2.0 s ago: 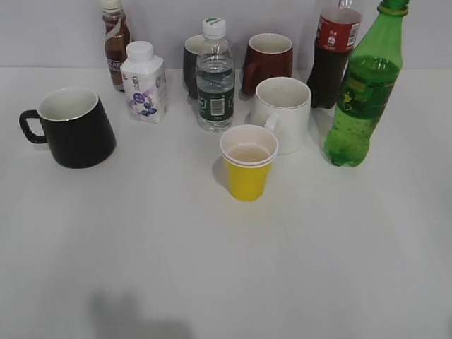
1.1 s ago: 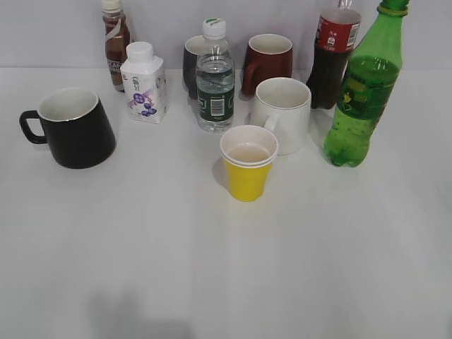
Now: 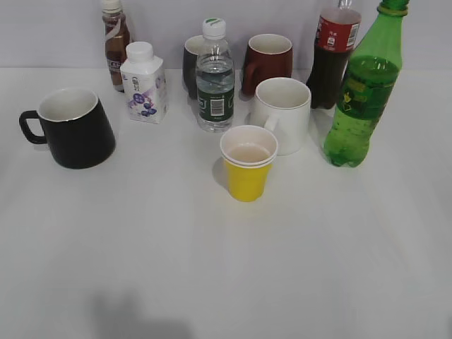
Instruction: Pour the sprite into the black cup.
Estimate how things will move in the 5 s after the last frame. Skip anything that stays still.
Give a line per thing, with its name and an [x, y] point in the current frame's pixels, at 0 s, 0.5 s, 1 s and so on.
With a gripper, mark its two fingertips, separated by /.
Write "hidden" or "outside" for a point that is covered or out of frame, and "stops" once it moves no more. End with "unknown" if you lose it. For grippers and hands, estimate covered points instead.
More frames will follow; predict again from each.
black mug with white interior: [72, 128] [72, 128] [72, 128] [72, 128] [74, 126] [74, 123] [61, 100] [46, 84] [32, 68] [27, 73] [42, 95]
robot's left gripper: outside outside outside [7, 141]/[28, 142] [19, 113]/[39, 114] [38, 110]/[41, 110] [16, 73]/[19, 74] outside outside outside outside
robot's right gripper: outside outside outside outside outside outside outside outside [413, 113]/outside [357, 95]/[401, 87] [329, 93]/[357, 87]

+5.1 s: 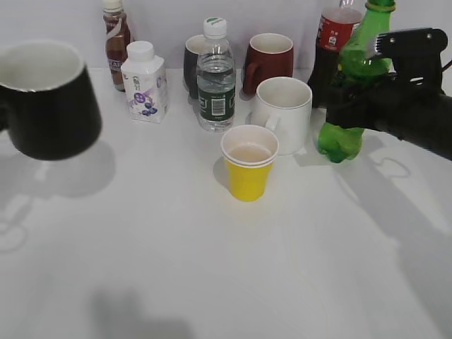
black mug with white interior: [45, 100] [95, 119] [145, 137] [175, 158] [181, 162] [182, 162] [182, 162] [182, 162] [182, 163] [182, 164] [163, 138]
green Sprite bottle: [357, 83] [327, 62] [297, 42] [295, 45] [300, 37] [300, 30] [300, 28] [300, 25] [300, 25] [298, 36] [313, 46]
robot's left gripper: [1, 63]/[5, 65] [93, 96]/[96, 99] [113, 86]/[116, 89] [142, 110]/[145, 113] [146, 107]/[149, 110] [147, 108]/[150, 111] [147, 108]/[150, 111] [147, 108]/[150, 111] [147, 108]/[150, 111] [146, 109]/[149, 112] [139, 96]/[142, 99]
robot's right gripper: [330, 92]/[358, 86] [330, 74]/[356, 46] [291, 57]/[303, 12] [296, 64]/[300, 20] [303, 49]/[300, 4] [302, 39]/outside [302, 35]/outside [302, 33]/outside [302, 32]/outside [298, 49]/[295, 4] [274, 82]/[293, 47]

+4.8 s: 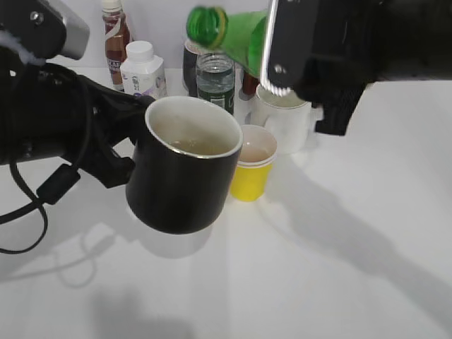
black mug with white interior: [182, 164] [136, 102] [103, 105] [93, 127] [91, 138] [90, 142] stops
green Sprite bottle: [291, 49] [346, 42] [393, 71] [412, 82] [411, 82] [411, 82] [408, 74] [385, 97] [382, 99] stops
robot's left gripper: [146, 109]/[149, 112] [84, 58]/[88, 60] [35, 68]/[39, 68] [53, 104]/[56, 105] [51, 120]/[54, 120] [43, 116]/[59, 118] [34, 152]/[51, 154] [11, 139]/[28, 142] outside outside outside
robot's right gripper: [288, 73]/[295, 30] [330, 58]/[362, 38] [383, 84]/[416, 79] [382, 86]/[416, 80] [382, 86]/[416, 81] [382, 86]/[416, 81] [383, 73]/[417, 68] [354, 110]/[386, 106] [367, 56]/[413, 50] outside outside

